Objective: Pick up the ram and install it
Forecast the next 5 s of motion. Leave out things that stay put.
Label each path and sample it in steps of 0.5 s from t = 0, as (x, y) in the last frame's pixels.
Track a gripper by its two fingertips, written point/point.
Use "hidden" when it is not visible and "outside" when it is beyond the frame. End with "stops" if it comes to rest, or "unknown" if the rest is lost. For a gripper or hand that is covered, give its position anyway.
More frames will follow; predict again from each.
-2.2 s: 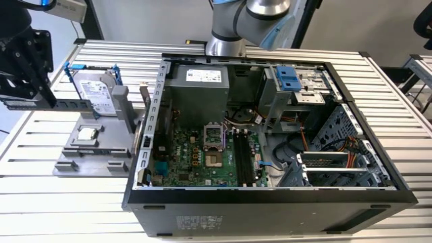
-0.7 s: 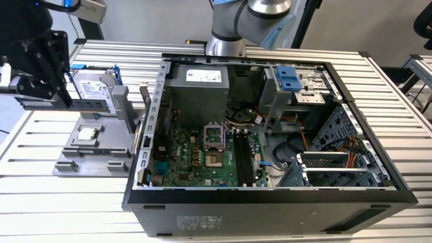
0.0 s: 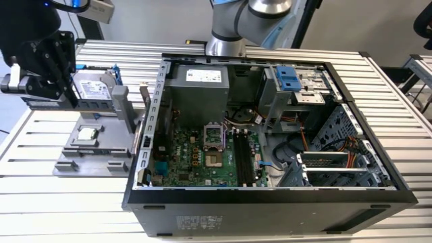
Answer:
blue RAM stick: (69, 105) (72, 105) (76, 105) (81, 105) (88, 105) (95, 105) (103, 105) (114, 106) (123, 106) (132, 106) (140, 106)
gripper: (70, 104)/(70, 104) (73, 104)/(73, 104) (78, 104)/(78, 104) (83, 104)/(83, 104) (89, 104)/(89, 104) (96, 104)/(96, 104) (104, 104)/(104, 104) (115, 104)/(115, 104) (125, 104)/(125, 104) (134, 105)/(134, 105) (143, 105)/(143, 105)

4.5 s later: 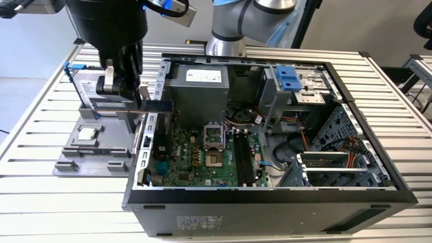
blue RAM stick: (132, 106) (140, 106) (147, 106) (155, 106) (162, 106) (166, 106) (169, 106) (174, 106) (182, 106) (189, 106) (194, 106)
gripper: (134, 105)/(134, 105) (143, 105)/(143, 105) (151, 105)/(151, 105) (158, 105)/(158, 105) (162, 105)/(162, 105) (164, 105)/(164, 105) (167, 105)/(167, 105) (174, 105)/(174, 105) (184, 105)/(184, 105) (190, 106)/(190, 106) (195, 106)/(195, 106)

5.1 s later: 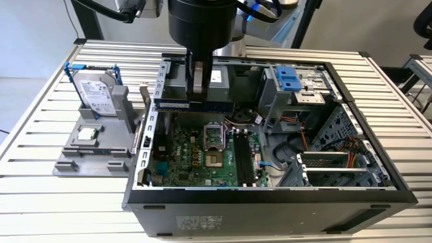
blue RAM stick: (195, 106) (199, 106) (204, 106) (207, 106) (210, 106) (216, 106) (221, 107) (229, 107) (236, 107) (243, 108) (250, 108)
gripper: (196, 106)/(196, 106) (200, 106)/(200, 106) (205, 106)/(205, 106) (209, 106)/(209, 106) (211, 106)/(211, 106) (216, 106)/(216, 106) (222, 106)/(222, 106) (229, 107)/(229, 107) (237, 107)/(237, 107) (244, 107)/(244, 107) (250, 108)/(250, 108)

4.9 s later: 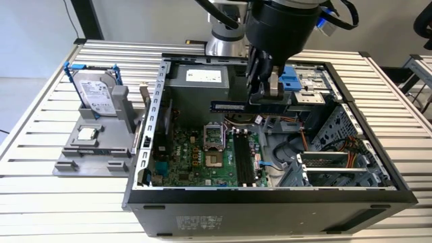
blue RAM stick: (248, 108) (256, 108) (263, 108) (267, 108) (269, 107) (269, 106) (269, 103) (270, 99) (269, 97) stops
gripper: (249, 107)/(249, 107) (255, 108)/(255, 108) (262, 108)/(262, 108) (267, 108)/(267, 108) (268, 108)/(268, 108) (268, 107)/(268, 107) (269, 103)/(269, 103) (269, 99)/(269, 99) (268, 96)/(268, 96) stops

